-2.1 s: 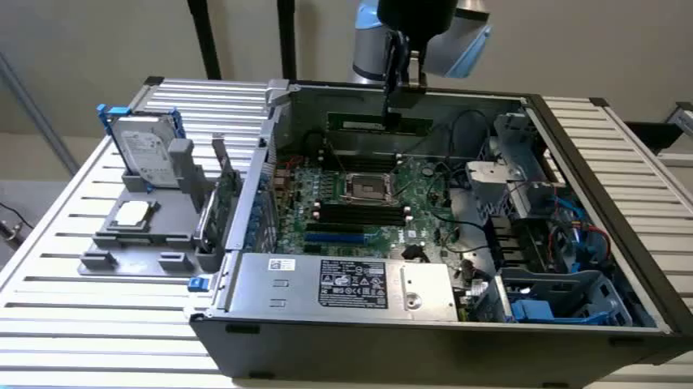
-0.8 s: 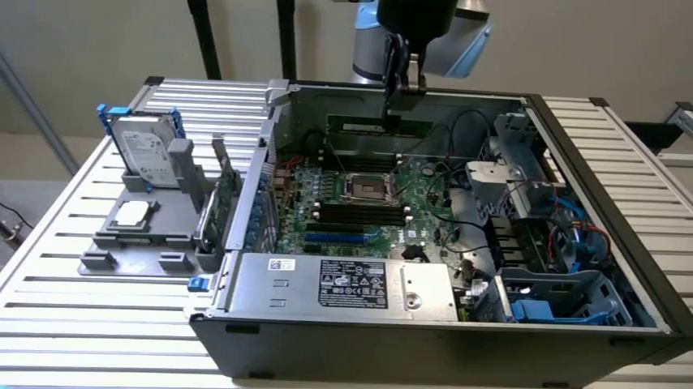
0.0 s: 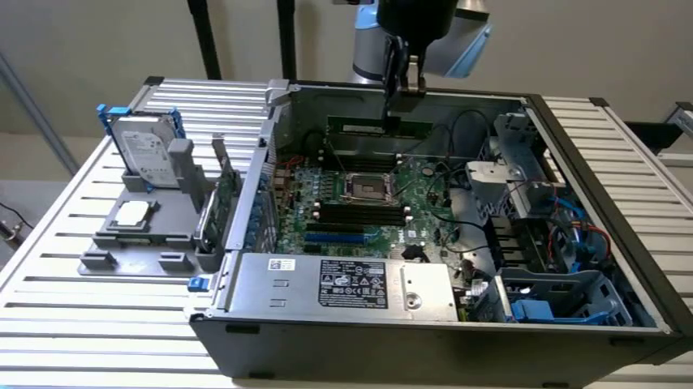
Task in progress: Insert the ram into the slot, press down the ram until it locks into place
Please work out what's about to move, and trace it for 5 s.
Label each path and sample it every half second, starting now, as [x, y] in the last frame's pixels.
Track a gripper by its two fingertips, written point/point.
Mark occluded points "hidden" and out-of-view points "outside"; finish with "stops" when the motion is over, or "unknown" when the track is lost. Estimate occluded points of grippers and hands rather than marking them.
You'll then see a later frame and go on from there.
green RAM stick: [379, 128] [378, 133] [376, 138] [375, 144] [375, 150] [372, 157] [372, 164] [370, 171] [370, 175] [369, 180] [368, 185]
gripper: [393, 119]/[393, 120] [392, 123]/[392, 125] [391, 129]/[391, 130] [389, 134]/[389, 135] [387, 139]/[387, 141] [385, 145]/[385, 146] [383, 151]/[383, 152] [382, 156]/[382, 157] [381, 161]/[381, 162] [380, 166]/[380, 167] [378, 170]/[379, 171]

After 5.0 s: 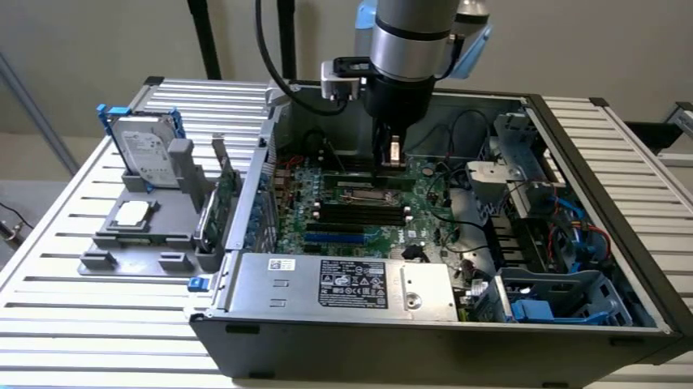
green RAM stick: [368, 185] [368, 189] [367, 194] [367, 199] [365, 203] stops
gripper: [378, 170]/[379, 171] [377, 174]/[378, 175] [376, 178]/[377, 180] [375, 183]/[375, 184] [374, 187]/[374, 188] stops

